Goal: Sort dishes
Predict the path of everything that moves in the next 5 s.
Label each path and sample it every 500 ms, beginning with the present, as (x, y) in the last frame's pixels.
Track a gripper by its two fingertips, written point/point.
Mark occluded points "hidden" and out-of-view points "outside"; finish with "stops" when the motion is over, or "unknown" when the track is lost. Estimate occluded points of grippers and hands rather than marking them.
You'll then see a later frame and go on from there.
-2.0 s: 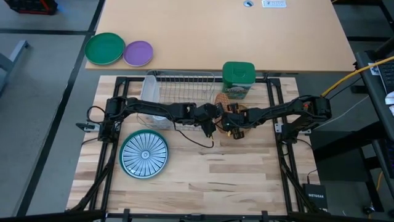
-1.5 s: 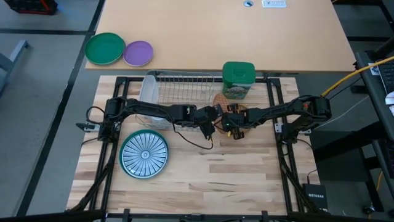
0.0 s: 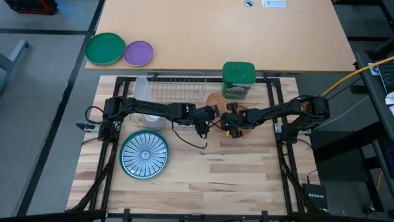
orange patterned plate: (217, 111) (218, 111) (220, 111) (222, 111) (225, 110) stops
robot's right gripper: (228, 119)/(228, 118) (230, 117)/(230, 117) (238, 117)/(238, 116) (242, 116)/(242, 116) (246, 108)/(246, 108) (251, 100)/(251, 100) (246, 107)/(250, 107) (242, 109)/(244, 109) (240, 111)/(242, 111) (236, 111)/(236, 111) (239, 118)/(240, 118)

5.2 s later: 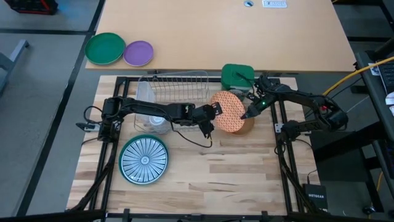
robot's left gripper: (215, 112)/(214, 112) (216, 116)/(214, 116) (215, 117)/(213, 117) (215, 117)/(213, 117) (216, 117)/(214, 118) (216, 117)/(214, 118) (217, 119)/(214, 120) (217, 120)/(214, 120) (217, 119)/(212, 121) (213, 117)/(208, 120) (208, 110)/(203, 114)

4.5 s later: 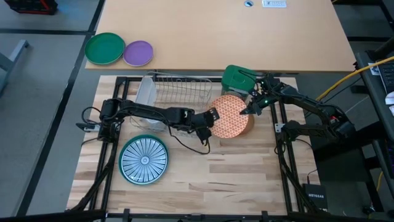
orange patterned plate: (228, 116) (228, 116) (228, 117) (232, 109) (236, 91) (237, 81) (230, 88) (227, 90) (225, 89) stops
wire dish rack: (172, 105) (171, 105) (171, 105) (171, 105) (171, 105) (171, 105) (171, 105) (171, 105) (176, 100) (180, 97) (182, 96)
clear plastic container: (145, 96) (144, 96) (143, 96) (143, 96) (143, 96) (143, 96) (143, 96) (143, 96) (150, 90) (155, 87) (156, 87)
clear plastic cup: (155, 120) (154, 120) (153, 120) (153, 120) (153, 120) (153, 120) hidden (153, 120) (160, 113) (165, 109) (166, 110)
robot's left gripper: (213, 117)/(208, 120) (208, 110)/(203, 114) (204, 97)/(200, 102) (201, 90)/(198, 96) (182, 81)/(182, 89) (181, 112)/(180, 119) (195, 137)/(192, 144) (197, 133)/(196, 139) (206, 127)/(206, 128) (211, 122)/(211, 123) (214, 124)/(213, 129)
robot's right gripper: (240, 113)/(240, 113) (240, 113)/(240, 112) (241, 115)/(241, 115) (244, 106)/(245, 106) (251, 94)/(251, 94) (251, 85)/(251, 85) (245, 91)/(245, 91) (241, 96)/(241, 96) (241, 93)/(241, 93) stops

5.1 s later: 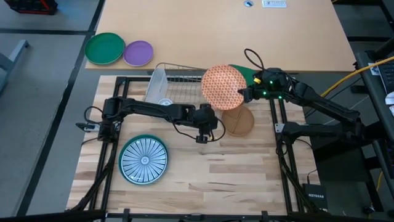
orange patterned plate: (224, 88) (225, 88) (225, 88) (225, 88) (223, 89) (216, 88) (213, 85) (208, 91) (208, 90) (207, 90) (202, 93)
clear plastic container: (156, 87) (156, 87) (156, 87) (156, 87) (156, 88) (152, 96) (151, 99) (151, 99) (151, 99) (151, 99) (147, 101)
clear plastic cup: (166, 110) hidden (167, 110) (167, 110) (166, 111) (166, 117) (167, 120) (167, 120) (167, 120) (167, 120) (163, 121)
robot's left gripper: (214, 123)/(213, 129) (202, 118)/(201, 124) (164, 109)/(164, 113) (150, 109)/(151, 109) (148, 115)/(148, 115) (162, 124)/(162, 124) (168, 125)/(168, 125) stops
robot's right gripper: (239, 90)/(239, 90) (239, 90)/(240, 90) (240, 92)/(240, 92) (240, 92)/(240, 92) (237, 93)/(237, 93) (229, 91)/(229, 91) (226, 90)/(226, 90) (220, 94)/(221, 94) (219, 95)/(220, 95) (217, 97)/(217, 97) (212, 100)/(213, 100)

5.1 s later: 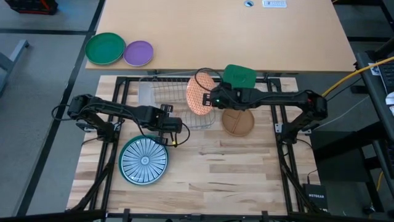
wire dish rack: (176, 102) (173, 102) (173, 102) (173, 102) (175, 102) (179, 102) (183, 102) stops
clear plastic container: (147, 101) (144, 103) (143, 103) (143, 103) (145, 103) (151, 105) (155, 106) stops
clear plastic cup: (163, 121) (160, 122) (159, 122) (159, 122) (161, 122) (168, 122) (173, 123) stops
robot's left gripper: (171, 125)/(171, 125) (171, 126)/(171, 126) (146, 111)/(146, 111) (131, 103)/(131, 103) (135, 104)/(135, 104) (144, 108)/(144, 108) (149, 111)/(149, 111) stops
robot's right gripper: (211, 101)/(211, 101) (210, 103)/(210, 103) (210, 103)/(210, 103) (210, 101)/(211, 101) (211, 100)/(211, 100) (214, 100)/(214, 100) (215, 101)/(216, 101) (212, 105)/(213, 106) (210, 110)/(212, 110) (207, 113)/(211, 113) (205, 110)/(209, 111)

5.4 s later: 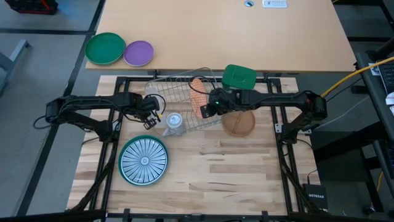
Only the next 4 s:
robot's left gripper: (147, 113)/(147, 113) (136, 113)/(136, 114) (134, 130)/(134, 130) (134, 135)/(134, 135) (134, 135)/(134, 136) (135, 137)/(136, 142) (133, 144)/(134, 148) (136, 147)/(137, 150) (140, 151)/(141, 154)
robot's right gripper: (205, 110)/(210, 109) (205, 111)/(209, 109) (204, 117)/(207, 114) (202, 120)/(204, 116) (202, 120)/(204, 116) (208, 118)/(209, 114) (210, 117)/(211, 112) (209, 118)/(211, 114) (207, 143)/(205, 137)

